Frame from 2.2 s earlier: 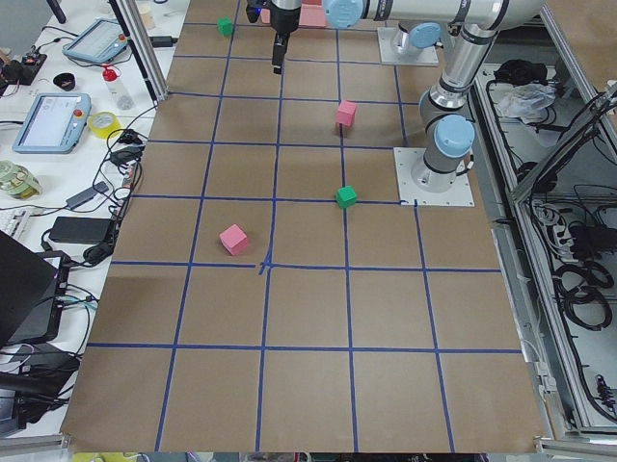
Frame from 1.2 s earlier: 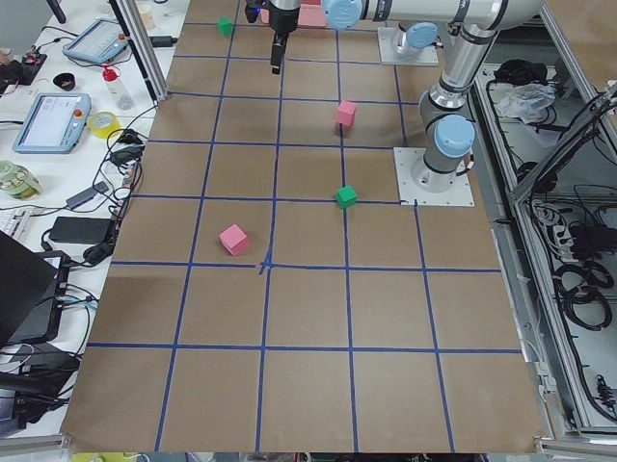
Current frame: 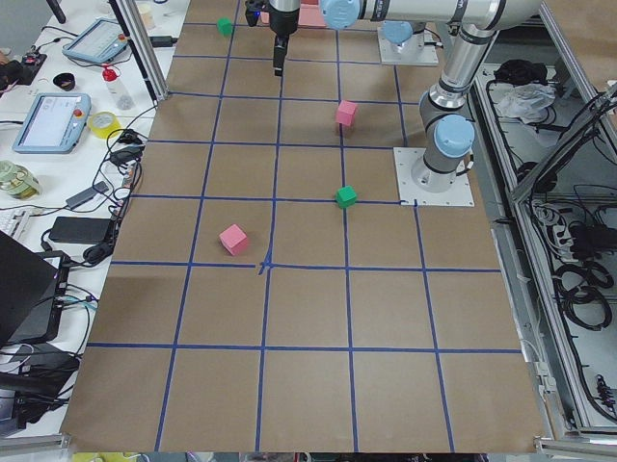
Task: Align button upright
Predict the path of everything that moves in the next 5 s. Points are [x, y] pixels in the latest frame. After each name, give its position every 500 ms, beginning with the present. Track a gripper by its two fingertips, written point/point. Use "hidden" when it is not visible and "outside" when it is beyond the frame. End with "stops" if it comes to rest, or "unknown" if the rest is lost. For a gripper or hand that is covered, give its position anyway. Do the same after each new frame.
robot's right gripper: outside outside [285, 4]/outside [286, 7]/outside [288, 8]/outside [292, 11]/[295, 1] [294, 12]/[297, 2] [295, 12]/[297, 3] [296, 11]/[298, 2] [294, 11]/[297, 2] [291, 12]/[293, 3]

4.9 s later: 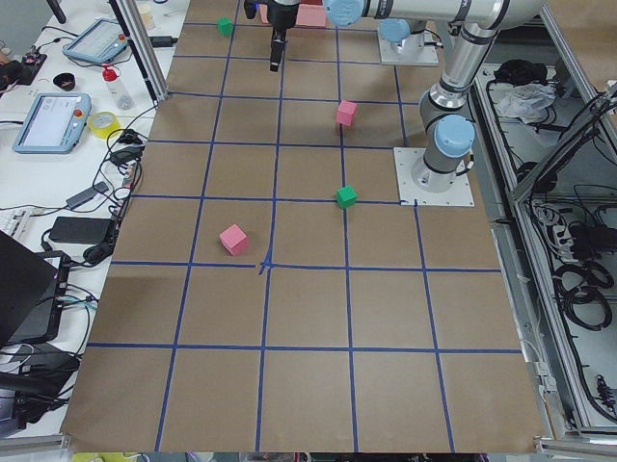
yellow-capped push button: hidden hidden hidden hidden hidden hidden hidden [269, 68] [273, 78] [279, 90] [282, 99]
robot's right gripper: [291, 12]/[294, 3] [291, 13]/[293, 4] [293, 13]/[295, 8] outside outside outside [266, 19]/[265, 14] [263, 64]/[264, 58] [271, 92]/[272, 87] [276, 100]/[276, 94] [279, 104]/[279, 98]

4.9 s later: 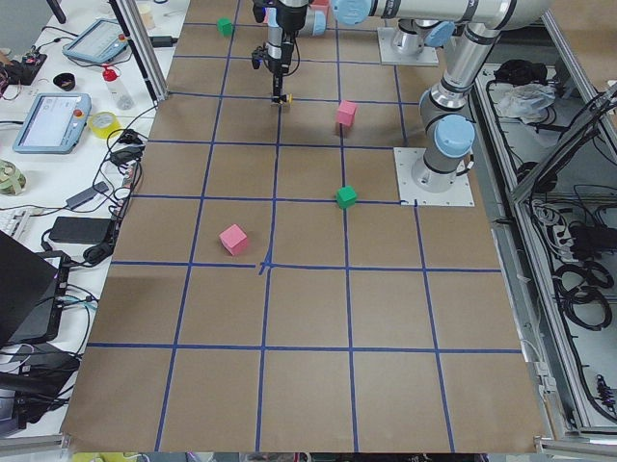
robot's left gripper: [285, 74]/[287, 54] [285, 73]/[287, 54] [286, 74]/[288, 54] [285, 73]/[287, 53] [282, 78]/[284, 58] [278, 88]/[279, 68] [276, 93]/[278, 76] [287, 100]/[289, 84] [283, 100]/[285, 84] [284, 106]/[283, 90] [284, 106]/[284, 90]
robot's right gripper: [278, 103]/[279, 98] [279, 104]/[280, 98] [281, 105]/[282, 98] [279, 101]/[280, 89] [272, 69]/[274, 56] [272, 27]/[275, 16] outside outside outside outside outside

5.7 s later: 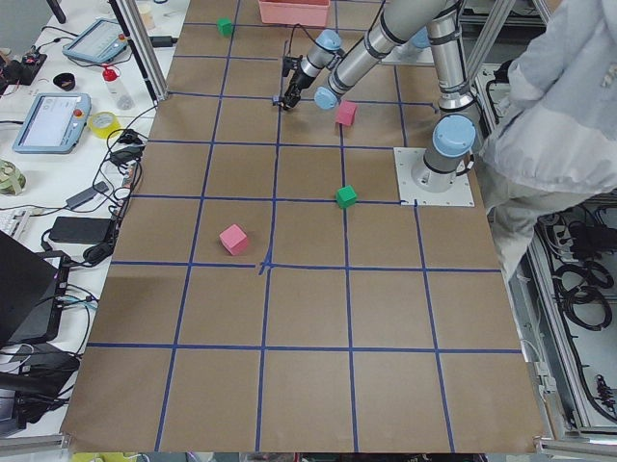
yellow-capped push button: [282, 100] [282, 98] [280, 94] [276, 85] [274, 80] hidden hidden hidden hidden hidden hidden
robot's left gripper: [284, 111]/[286, 98] [284, 110]/[286, 100] [282, 102]/[283, 97] [279, 91]/[279, 85] [282, 86]/[279, 80] [289, 75]/[283, 71] [286, 81]/[279, 78] [286, 86]/[278, 85] [286, 89]/[278, 88] [285, 88]/[265, 79] [272, 75]/[255, 58]

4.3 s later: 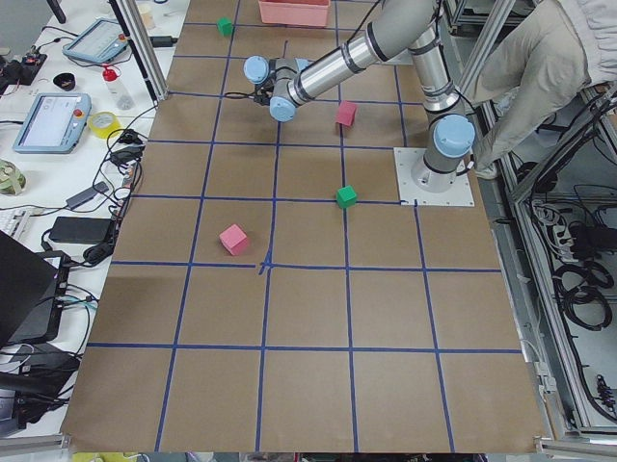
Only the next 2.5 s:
robot's left gripper: [288, 88]/[270, 83] [276, 81]/[257, 68] [274, 68]/[262, 46] [280, 68]/[280, 48] stops

